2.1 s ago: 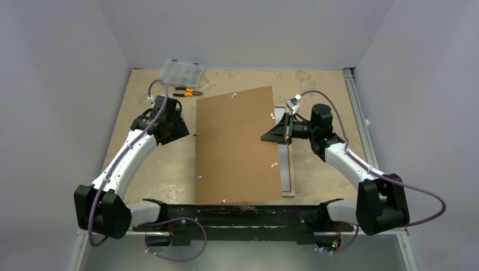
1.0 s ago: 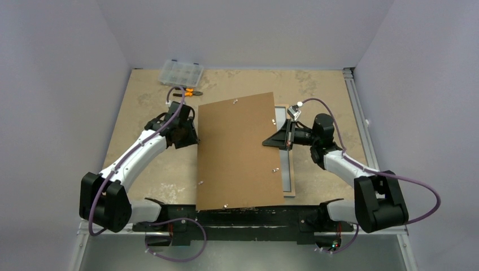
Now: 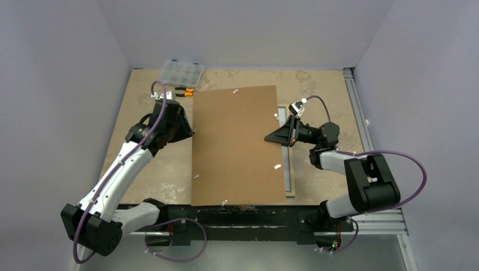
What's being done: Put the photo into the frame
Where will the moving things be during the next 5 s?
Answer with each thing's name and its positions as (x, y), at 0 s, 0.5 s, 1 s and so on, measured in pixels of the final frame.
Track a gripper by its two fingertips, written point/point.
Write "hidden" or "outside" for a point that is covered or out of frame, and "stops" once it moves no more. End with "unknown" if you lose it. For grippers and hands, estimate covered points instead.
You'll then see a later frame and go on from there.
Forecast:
brown backing board: (236, 143) (235, 143) (242, 137) (255, 136) (258, 140) (258, 145) (252, 148) (246, 145) (242, 145) (241, 147) (240, 148)
wooden picture frame: (252, 148) (252, 148) (252, 148) (252, 148) (251, 148) (249, 147) (243, 147) stops
robot's left gripper: (184, 135)/(193, 132) (178, 135)/(190, 131) (181, 143)/(193, 139) (196, 150)/(206, 146) (210, 157)/(217, 155) (208, 156)/(210, 155) (200, 158)/(204, 157) (191, 152)/(202, 148) (195, 148)/(205, 144) (196, 131)/(206, 127) (190, 133)/(200, 129)
robot's right gripper: (265, 137)/(264, 138) (265, 136)/(265, 136) (275, 128)/(275, 129) (282, 132)/(282, 132) (284, 139)/(284, 139) (283, 141)/(284, 141) (277, 143)/(277, 143) (269, 137)/(269, 137) (266, 137)/(266, 138) stops

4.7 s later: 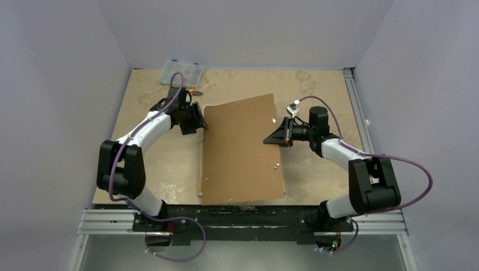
brown backing board: (240, 148) (240, 147) (240, 146) (240, 147) (241, 148) (243, 148) (243, 145) (241, 138) (240, 136) (240, 138) (241, 140)
robot's left gripper: (197, 131)/(207, 127) (186, 137)/(196, 133) (194, 150)/(203, 147) (196, 135)/(205, 133) (199, 136)/(209, 133) (186, 135)/(195, 132) (187, 145)/(195, 141) (191, 147)/(198, 144) stops
robot's right gripper: (264, 141)/(264, 141) (264, 140)/(264, 141) (264, 139)/(264, 139) (264, 140)/(265, 141) (264, 141)/(265, 141) (265, 141)/(265, 141) (266, 135)/(266, 135) (264, 134)/(264, 135) (262, 129)/(262, 129) (263, 129)/(263, 129) (264, 134)/(264, 135)

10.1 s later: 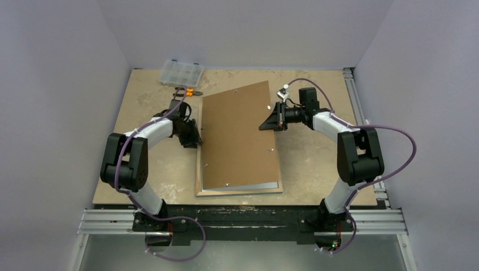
brown backing board: (237, 135) (237, 123) (235, 114) (233, 113) (233, 110) (233, 111) (232, 118) (228, 127) (228, 134) (230, 138) (232, 138)
robot's left gripper: (197, 146)/(202, 144) (186, 136)/(198, 129) (181, 125)/(190, 116) (171, 122)/(181, 113) (188, 114)/(189, 110) (201, 115)/(202, 115) (203, 119)/(203, 119) (204, 125)/(205, 125) (205, 132)/(205, 131) (206, 136)/(207, 135) (209, 136)/(209, 136)
robot's right gripper: (260, 128)/(260, 128) (262, 116)/(263, 116) (262, 106)/(262, 107) (262, 104)/(262, 104) (263, 101)/(263, 102) (263, 103)/(263, 103) (260, 102)/(263, 108) (268, 115)/(277, 123) (271, 123)/(283, 130) (261, 142)/(274, 145) (257, 155)/(270, 156)

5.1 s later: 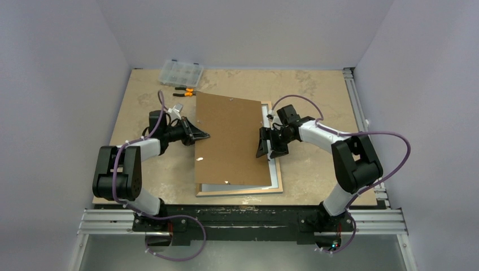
brown backing board: (232, 138) (234, 139) (234, 139) (236, 140) (238, 140) (240, 141) (239, 142) (246, 140) (253, 138) stops
wooden picture frame: (237, 146) (237, 146) (237, 146) (237, 146) (238, 146) (240, 145) (241, 145) (246, 145) (253, 144) (252, 145) (249, 146)
robot's left gripper: (209, 136)/(209, 136) (210, 137)/(210, 136) (210, 137)/(210, 136) (212, 137)/(212, 137) (215, 137)/(216, 136) (217, 138)/(219, 136) (209, 147)/(221, 141) (215, 146)/(224, 143) (228, 136)/(230, 135) (228, 136)/(229, 135) (224, 137)/(225, 137)
robot's right gripper: (257, 156)/(270, 157) (256, 158)/(268, 158) (256, 159)/(268, 159) (254, 164)/(265, 164) (254, 156)/(266, 156) (270, 137)/(284, 141) (270, 139)/(285, 143) (271, 140)/(286, 144) (277, 137)/(291, 143) (277, 136)/(289, 142) (276, 136)/(286, 142)

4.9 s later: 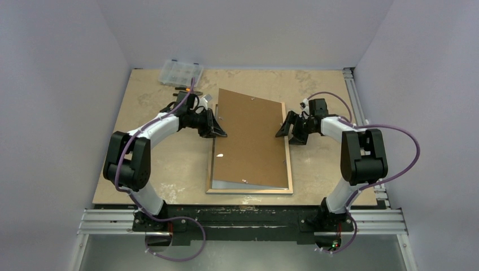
brown backing board: (251, 138) (248, 139) (248, 139) (247, 141) (246, 142) (243, 144) stops
robot's left gripper: (225, 137)/(226, 136) (223, 137)/(224, 137) (222, 139)/(223, 138) (220, 140)/(221, 140) (221, 140)/(222, 139) (213, 150)/(224, 147) (209, 149)/(224, 149) (205, 145)/(224, 148) (201, 150)/(220, 150) (201, 156)/(218, 153) (202, 163)/(218, 162)
robot's right gripper: (276, 135)/(287, 142) (281, 139)/(285, 141) (283, 140)/(285, 141) (281, 140)/(283, 141) (281, 140)/(282, 141) (280, 140)/(282, 141) (279, 140)/(281, 141) (279, 140)/(281, 141) (279, 140)/(281, 141) (276, 141)/(284, 145) (274, 148)/(282, 151)

